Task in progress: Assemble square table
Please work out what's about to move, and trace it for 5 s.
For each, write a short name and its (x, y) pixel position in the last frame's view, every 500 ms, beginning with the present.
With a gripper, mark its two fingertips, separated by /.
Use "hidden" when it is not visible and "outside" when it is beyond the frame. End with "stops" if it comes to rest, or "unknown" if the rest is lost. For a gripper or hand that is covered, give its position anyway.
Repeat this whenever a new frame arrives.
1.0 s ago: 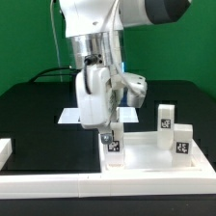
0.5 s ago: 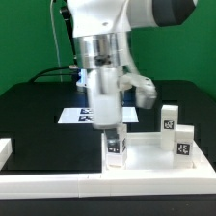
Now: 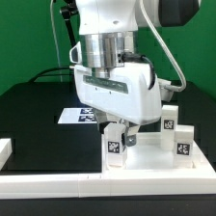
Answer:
gripper: (106, 133)/(127, 143) (101, 135)/(132, 142) (110, 137)/(121, 141) (120, 137)/(117, 143) (119, 135)/(120, 146) (111, 136)/(134, 147) (104, 137)/(133, 144) (110, 138)/(121, 143) (120, 138)/(117, 144) (114, 136)/(123, 148) (103, 139)/(131, 148)

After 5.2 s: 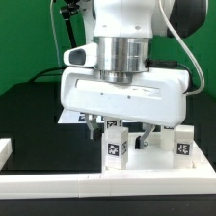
gripper: (100, 140)/(137, 147) (108, 143)/(123, 147) (108, 142)/(115, 148) (113, 140)/(108, 145) (115, 138)/(121, 149) (106, 139)/(129, 148) (103, 143)/(131, 147) (110, 143)/(122, 147) (110, 142)/(110, 149) (121, 143)/(112, 149) (120, 142)/(110, 148)

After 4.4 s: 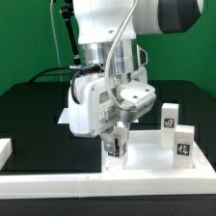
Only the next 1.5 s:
gripper: (121, 143)/(113, 149) (120, 142)/(110, 148) (144, 120)/(128, 130) (153, 89)/(137, 96)

